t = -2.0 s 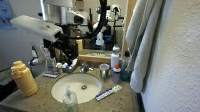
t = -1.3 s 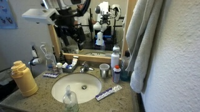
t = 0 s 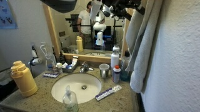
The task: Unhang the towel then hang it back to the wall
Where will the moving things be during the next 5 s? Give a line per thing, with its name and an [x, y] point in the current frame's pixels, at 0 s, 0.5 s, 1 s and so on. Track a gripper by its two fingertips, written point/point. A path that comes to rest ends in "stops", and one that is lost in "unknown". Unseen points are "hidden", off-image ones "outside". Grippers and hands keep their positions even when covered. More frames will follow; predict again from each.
light grey towel: [143, 36] [146, 37] [145, 37] [137, 31] [127, 22] [92, 15] [91, 15] [73, 16] [77, 19] [82, 21] [86, 24]
gripper: [144, 13]/[132, 19] [149, 15]/[145, 18] [142, 15]/[141, 15] outside outside outside outside outside outside outside outside

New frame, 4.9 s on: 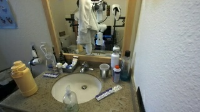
light grey towel: [87, 24] [79, 26] [71, 30] [82, 29] [97, 27] [95, 27] [84, 27] [73, 27] [72, 29] [83, 27] [100, 23]
gripper: outside outside [66, 4]/[66, 4] outside outside outside outside outside [69, 3]/[69, 3] outside outside

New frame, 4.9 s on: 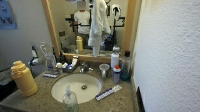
light grey towel: [99, 24] [107, 18] [122, 11] [133, 8] [142, 7] [144, 9] [146, 15] [148, 19] [148, 22] [147, 24] [145, 27]

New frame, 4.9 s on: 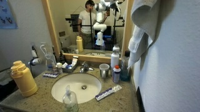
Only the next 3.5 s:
light grey towel: [145, 26] [145, 31] [145, 35] [145, 38] stops
gripper: outside outside outside outside outside outside outside [64, 3]/[51, 7]

